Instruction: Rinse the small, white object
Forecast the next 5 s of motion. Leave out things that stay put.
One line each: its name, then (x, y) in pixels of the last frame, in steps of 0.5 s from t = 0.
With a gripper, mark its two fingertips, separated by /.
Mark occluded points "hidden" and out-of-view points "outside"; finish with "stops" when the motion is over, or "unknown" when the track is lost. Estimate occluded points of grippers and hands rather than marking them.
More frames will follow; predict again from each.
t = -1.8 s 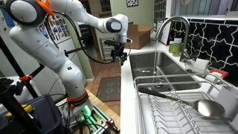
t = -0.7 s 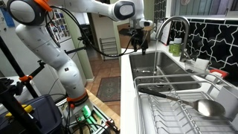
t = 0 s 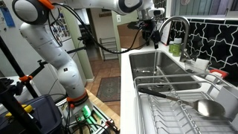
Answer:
small white sponge: (201, 66) (201, 66) (201, 66) (201, 66) (201, 66) (201, 66) (201, 66) (201, 66) (201, 66) (203, 66) (204, 61)
gripper: (157, 49)/(148, 46) (175, 47)/(167, 44) (181, 48)/(173, 45) (186, 50)/(180, 46) (197, 59)/(195, 53) (202, 62)/(200, 55) (205, 65)/(202, 58) (206, 64)/(203, 57) (204, 66)/(202, 60) (204, 63)/(204, 61) (206, 57)/(206, 57)

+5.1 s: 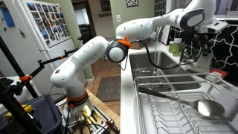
small white sponge: (204, 61) (196, 53) (186, 49) (177, 49) (174, 50) (167, 50) (159, 50) stops
gripper: (206, 56)/(206, 55) (203, 43)/(203, 43) (186, 43)/(186, 43) (182, 45)/(182, 45) (180, 46)/(180, 46) (173, 47)/(173, 47) (164, 48)/(165, 47) stops

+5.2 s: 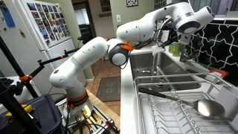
small white sponge: (158, 50) (159, 51) (162, 54) (167, 58) (180, 59) (194, 57) (191, 55) (188, 53) (187, 52) (189, 52) (199, 55)
gripper: (163, 48)/(163, 48) (163, 48)/(163, 48) (166, 51)/(166, 51) (171, 54)/(172, 54) (184, 55)/(185, 55) (199, 52)/(200, 51) (195, 50)/(195, 49) (191, 49)/(191, 48) (189, 48)/(190, 48) (191, 48)/(192, 47) (204, 48)/(204, 47)

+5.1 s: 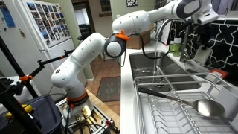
small white sponge: (202, 55) (201, 59) (200, 62) (199, 64) stops
gripper: (205, 50)/(205, 49) (206, 56)/(206, 56) (203, 59)/(206, 55) (201, 53)/(206, 45) (197, 51)/(196, 45) (197, 53)/(190, 48) (194, 52)/(184, 49) (189, 53)/(183, 51) (187, 53)/(185, 52) (188, 52)/(185, 51) (188, 51)/(186, 50)

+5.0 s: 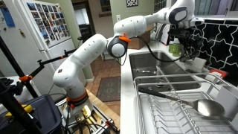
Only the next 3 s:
gripper: (188, 51)/(186, 50) (189, 50)/(186, 49) (189, 50)/(187, 49) (189, 49)/(184, 47) (191, 44)/(182, 41) (190, 41)/(180, 38) (187, 31)/(179, 27)

